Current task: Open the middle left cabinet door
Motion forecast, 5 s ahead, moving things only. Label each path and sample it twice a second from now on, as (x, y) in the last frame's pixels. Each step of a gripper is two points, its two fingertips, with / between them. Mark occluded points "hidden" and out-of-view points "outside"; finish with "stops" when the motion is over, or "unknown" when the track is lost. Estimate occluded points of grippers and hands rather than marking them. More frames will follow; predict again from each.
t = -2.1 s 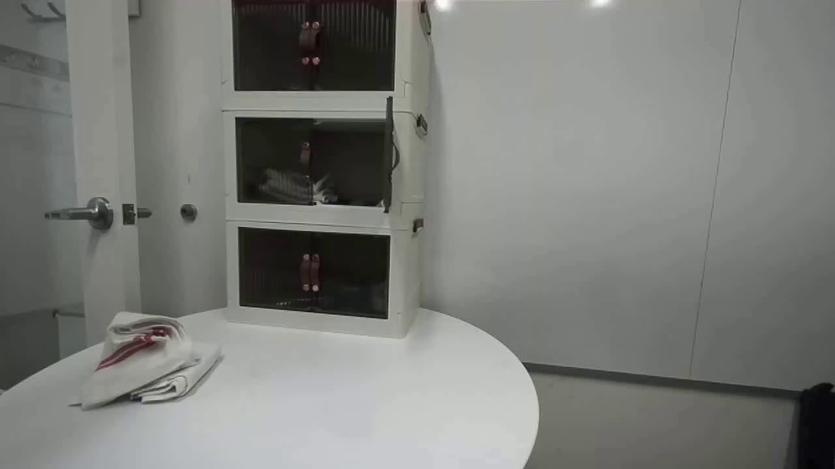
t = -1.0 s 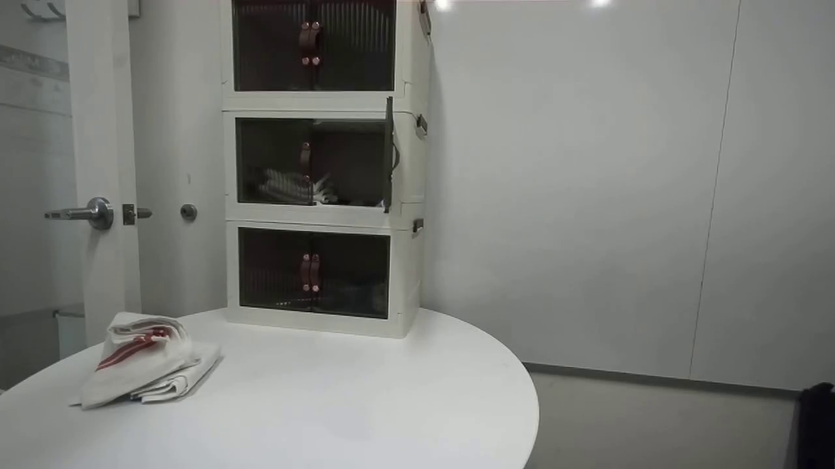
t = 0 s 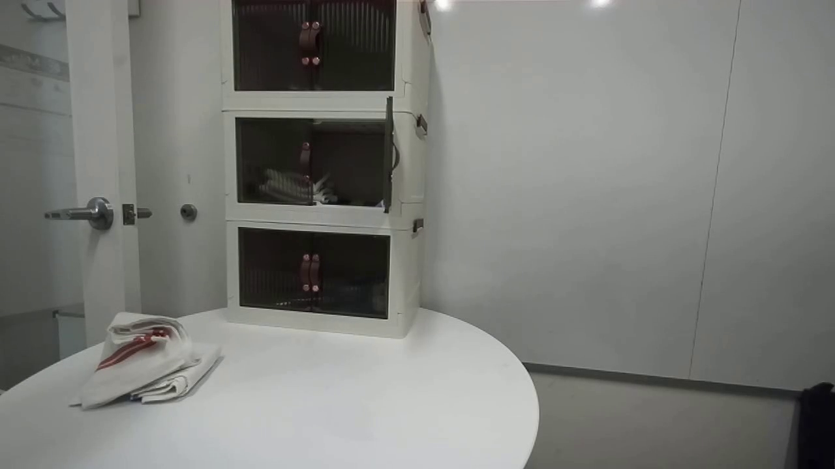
gripper: outside (25, 47)/(3, 104) (170, 34)/(142, 96) (248, 53)/(228, 113) (273, 84)/(261, 137) (273, 91)/(266, 136) (285, 100)/(278, 139) (288, 112)/(279, 146) (303, 124)/(291, 155) (311, 132)/(297, 160) (316, 136)/(303, 164)

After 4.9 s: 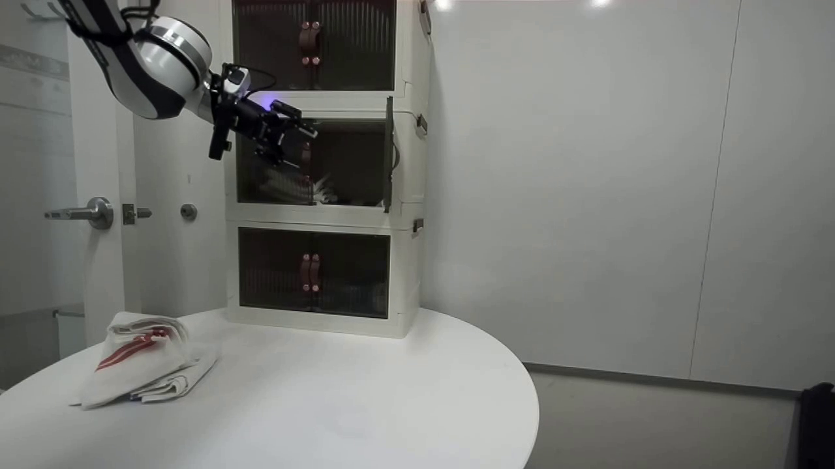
dark ribbed cabinet door with strap handle: (274, 160) (274, 160) (274, 160) (272, 160) (267, 159) (262, 158) stops
gripper: (316, 136)/(303, 163) (315, 135)/(301, 162) (316, 135)/(302, 162) (321, 147)/(312, 163) (312, 161)/(311, 164) (291, 158)/(286, 164) (265, 175)/(245, 199) (236, 173)/(200, 200) (236, 103)/(193, 132) (266, 80)/(225, 108) (285, 83)/(244, 104)

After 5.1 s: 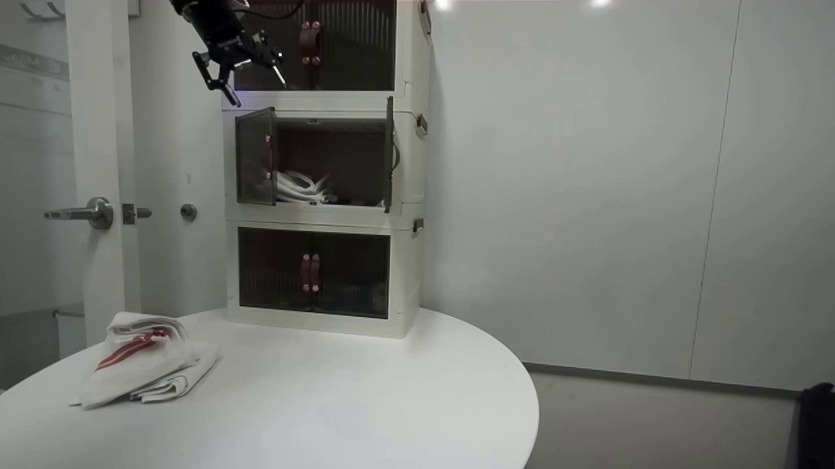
dark ribbed cabinet door with strap handle: (256, 156) (256, 156) (255, 156) (252, 156) (239, 155) (226, 154) (214, 154) (203, 154) stops
gripper: (285, 87)/(244, 105) (285, 102)/(245, 116) (284, 109)/(245, 123) (275, 120)/(234, 130) (251, 120)/(206, 127) (234, 112)/(188, 119) (217, 114)/(171, 120) (195, 117)/(149, 122) (194, 107)/(150, 113) (202, 59)/(159, 67) (213, 39)/(170, 48)

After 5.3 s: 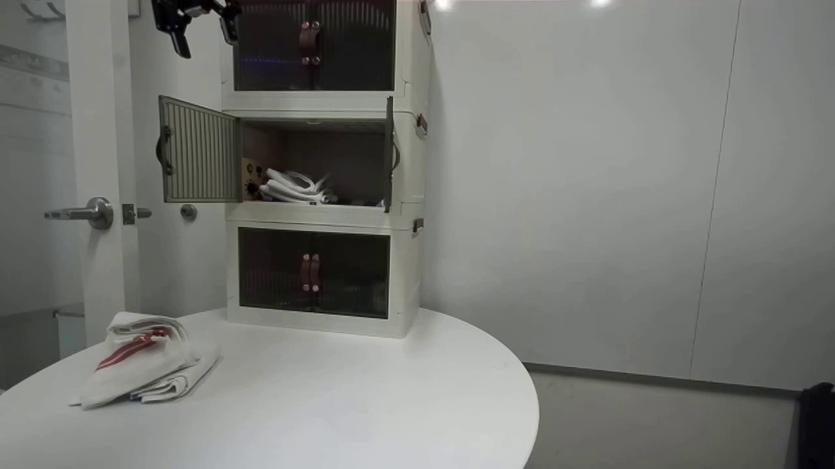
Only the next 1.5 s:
gripper: (233, 45)/(191, 58) (245, 54)/(199, 71) (256, 62)/(201, 77) (271, 61)/(205, 70)

